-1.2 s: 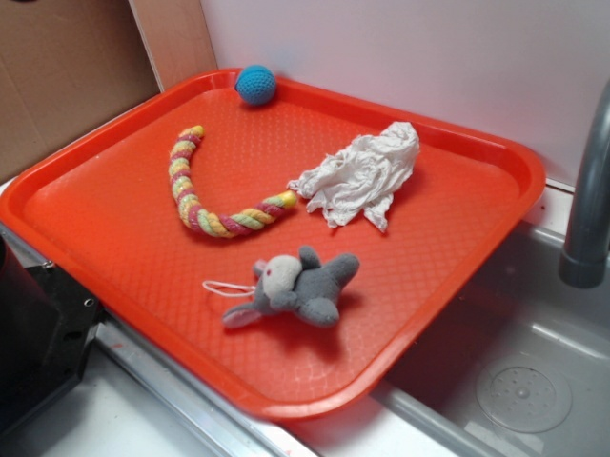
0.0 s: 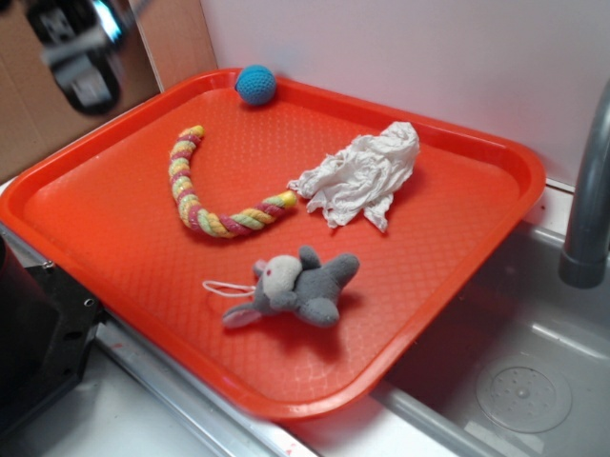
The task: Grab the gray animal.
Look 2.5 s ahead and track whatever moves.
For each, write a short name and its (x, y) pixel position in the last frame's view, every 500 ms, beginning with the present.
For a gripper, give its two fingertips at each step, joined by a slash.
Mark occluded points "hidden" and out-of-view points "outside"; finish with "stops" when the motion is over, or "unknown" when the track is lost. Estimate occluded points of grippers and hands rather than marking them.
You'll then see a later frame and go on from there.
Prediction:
gray plush bunny: (296, 288) (296, 288) (296, 288) (252, 224) (207, 160) (172, 109)
robot's right gripper: (125, 56)/(125, 96) (238, 166)/(212, 220) (295, 262)/(271, 327) (306, 293)/(294, 347) (249, 235)/(254, 273) (129, 100)/(163, 118)

